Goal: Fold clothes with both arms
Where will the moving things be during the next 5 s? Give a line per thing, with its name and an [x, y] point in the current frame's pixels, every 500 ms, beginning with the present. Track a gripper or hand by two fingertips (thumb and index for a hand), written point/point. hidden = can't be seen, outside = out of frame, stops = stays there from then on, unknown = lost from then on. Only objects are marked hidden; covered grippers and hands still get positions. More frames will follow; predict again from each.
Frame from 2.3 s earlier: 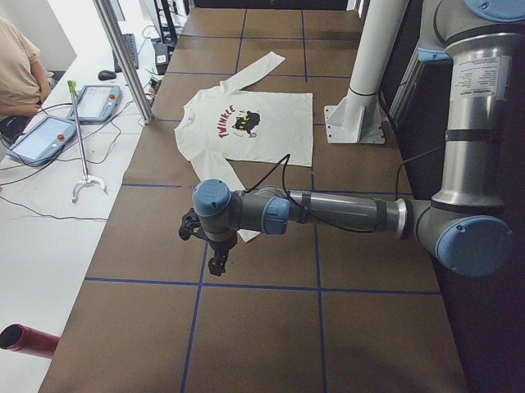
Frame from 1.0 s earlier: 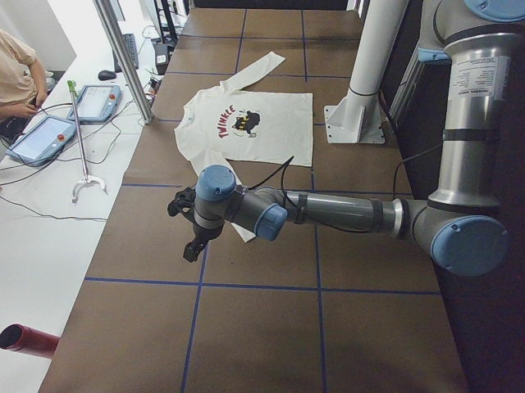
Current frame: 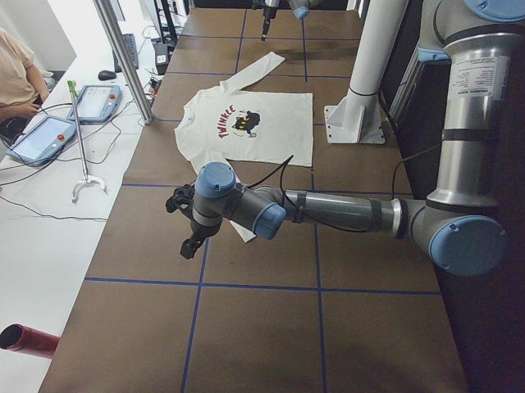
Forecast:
human hand on the left: [37, 106]/[39, 110] [38, 106]/[39, 110] [39, 98]/[42, 103] [41, 90]/[44, 94] [40, 82]/[44, 86] [29, 76]/[35, 81] [22, 73]/[29, 78] [24, 75]/[30, 80] [26, 78]/[31, 82] [32, 83]/[36, 86] [40, 89]/[44, 92]
human hand on the right: [43, 100]/[40, 106] [43, 100]/[40, 106] [44, 94]/[43, 100] [46, 87]/[47, 93] [45, 81]/[48, 87] [36, 75]/[38, 82] [29, 72]/[31, 78] [29, 73]/[30, 80] [29, 74]/[30, 82] [34, 78]/[34, 85] [43, 84]/[42, 90]
robot's right gripper: [263, 41]/[263, 36] [270, 51]/[271, 47] [271, 52]/[271, 49] [271, 53]/[272, 50] [271, 54]/[271, 51] [271, 54]/[271, 53] [269, 52]/[269, 52] [257, 43]/[257, 43] [231, 41]/[231, 41] [206, 45]/[206, 45] [204, 72]/[204, 72]

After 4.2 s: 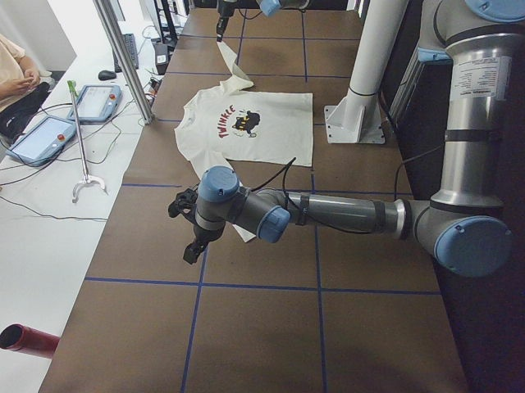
human hand on the left: [27, 79]/[32, 84] [36, 85]/[40, 89] [44, 91]/[48, 94] [44, 90]/[48, 93] [44, 90]/[48, 93] [38, 90]/[44, 95] [28, 89]/[38, 97] [22, 90]/[34, 99] [21, 91]/[32, 100] [27, 91]/[36, 98] [33, 90]/[39, 95]
human hand on the right: [29, 75]/[30, 83] [38, 81]/[38, 87] [47, 86]/[45, 92] [47, 85]/[46, 92] [47, 85]/[46, 92] [45, 85]/[44, 92] [43, 85]/[41, 92] stops
robot's left gripper: [194, 260]/[213, 238] [193, 259]/[212, 237] [194, 259]/[213, 237] [195, 262]/[214, 240] [195, 262]/[214, 240] [189, 252]/[207, 230] [170, 221]/[193, 203] [181, 206]/[202, 189] [210, 216]/[229, 200] [238, 225]/[256, 212] [256, 230]/[274, 219]
robot's right gripper: [219, 42]/[219, 42] [200, 53]/[200, 53] [209, 90]/[210, 90] [210, 109]/[210, 109] [207, 114]/[207, 114] [199, 109]/[203, 100] [193, 77]/[197, 67] [211, 42]/[210, 33] [235, 27]/[232, 19] [243, 25]/[241, 17] [246, 24]/[243, 16]

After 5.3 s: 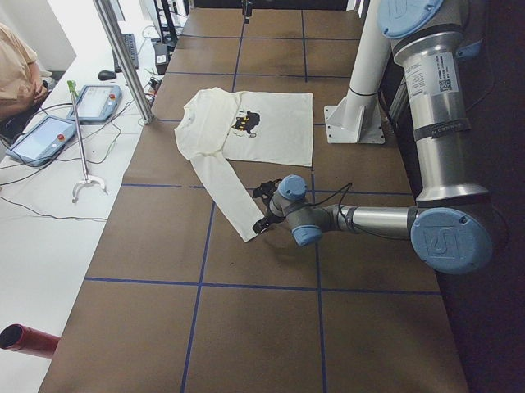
cream long-sleeve printed shirt: [239, 138] [239, 138] [239, 138] [239, 136] [239, 133] [240, 131] [240, 125] [242, 124] stops
human hand on the left: [37, 90]/[42, 93] [37, 90]/[42, 93] [38, 89]/[43, 93] [38, 89]/[43, 93] [38, 89]/[43, 93] [36, 89]/[42, 94] [19, 90]/[33, 97] [19, 90]/[34, 97] [20, 90]/[34, 97] [29, 91]/[38, 95] [36, 91]/[41, 94]
robot's left gripper: [258, 231]/[276, 220] [259, 231]/[274, 222] [262, 229]/[268, 225] [261, 217]/[262, 216] [224, 187]/[225, 187] [190, 128]/[191, 128] [196, 80]/[196, 80] [218, 79]/[218, 79] [227, 78]/[227, 77] [231, 76]/[236, 68] [194, 97]/[206, 85]
robot's right gripper: [246, 24]/[244, 16] [247, 23]/[244, 15] [247, 23]/[244, 16] [247, 24]/[244, 15] [247, 24]/[244, 16] [247, 23]/[245, 15] [246, 23]/[244, 14] [246, 22]/[244, 14] [245, 22]/[244, 14] [244, 22]/[242, 14] [237, 30]/[234, 23]

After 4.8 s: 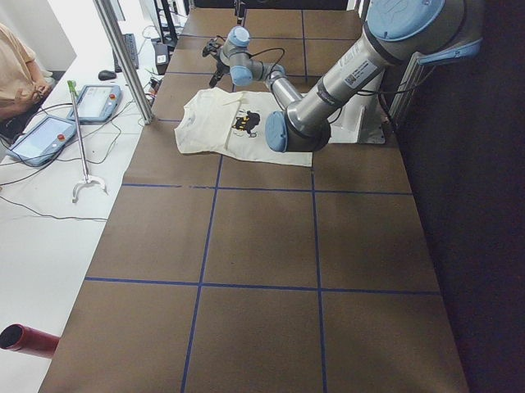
human hand on the left: [36, 91]/[41, 94] outside outside outside outside outside outside [5, 41]/[2, 36] outside outside [42, 93]/[48, 96]
robot's left gripper: [213, 86]/[221, 73] [173, 103]/[188, 93] [162, 103]/[180, 95] [166, 98]/[185, 90] [170, 100]/[189, 92] [171, 103]/[190, 95] [171, 104]/[190, 96] [172, 105]/[191, 97] [172, 106]/[191, 97] stops
robot's right gripper: [239, 24]/[237, 16] [236, 42]/[233, 34] [236, 69]/[233, 59] [245, 91]/[240, 79] [241, 101]/[237, 92] [241, 103]/[237, 94] [242, 102]/[238, 94] [240, 99]/[238, 95] [236, 93]/[236, 92] [237, 86]/[236, 85] [235, 84]/[234, 81]

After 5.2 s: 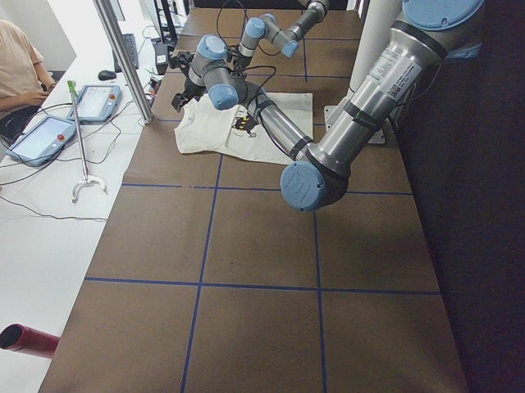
human hand on the left: [42, 93]/[48, 96] [42, 92]/[48, 95] [43, 91]/[49, 93] [44, 89]/[50, 92] stops
robot's left gripper: [178, 111]/[196, 101] [211, 124]/[224, 110] [252, 141]/[260, 125] [279, 158]/[283, 143] [302, 164]/[303, 152] [306, 163]/[307, 154] [307, 165]/[307, 156] [307, 165]/[307, 157] [307, 167]/[307, 158] stops
robot's right gripper: [236, 84]/[234, 77] [247, 79]/[248, 71] [279, 81]/[283, 75] [293, 80]/[297, 74] stops

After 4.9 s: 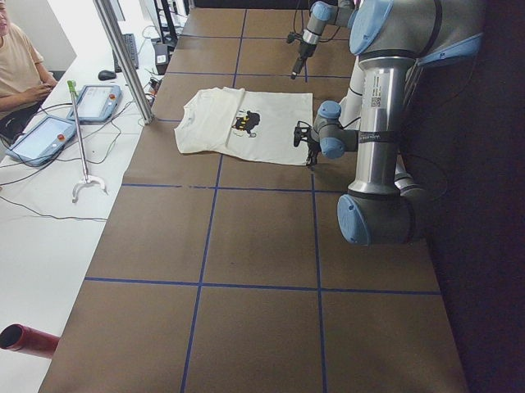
cream long-sleeve printed shirt: [244, 125] [244, 125] [244, 125] [244, 125] [244, 125] [244, 125] [244, 125] [245, 125] [245, 124] [250, 120] [258, 115]
human hand on the left: [46, 85]/[52, 88] [44, 89]/[50, 91] [41, 93]/[47, 96] [39, 97]/[43, 101] [32, 70]/[33, 68] [25, 41]/[22, 36] outside outside outside outside outside
human hand on the right: [50, 81]/[52, 87] [51, 83]/[51, 88] [46, 87]/[45, 93] [41, 92]/[39, 97] outside outside outside outside outside outside outside
robot's left gripper: [308, 165]/[308, 161] [308, 162]/[308, 162] [308, 160]/[308, 160] [308, 159]/[308, 159] [308, 159]/[308, 159] [308, 159]/[308, 159] [308, 159]/[308, 159] [308, 159]/[308, 159] [308, 158]/[308, 158] [312, 140]/[312, 139] [321, 105]/[321, 104]
robot's right gripper: [293, 79]/[297, 73] [293, 79]/[298, 73] [298, 82]/[302, 77] [304, 87]/[309, 81] [307, 92]/[310, 87] [309, 94]/[312, 90] [310, 95]/[312, 92] [310, 95]/[311, 93] [309, 94]/[309, 94] [305, 80]/[305, 80] [311, 51]/[311, 51]

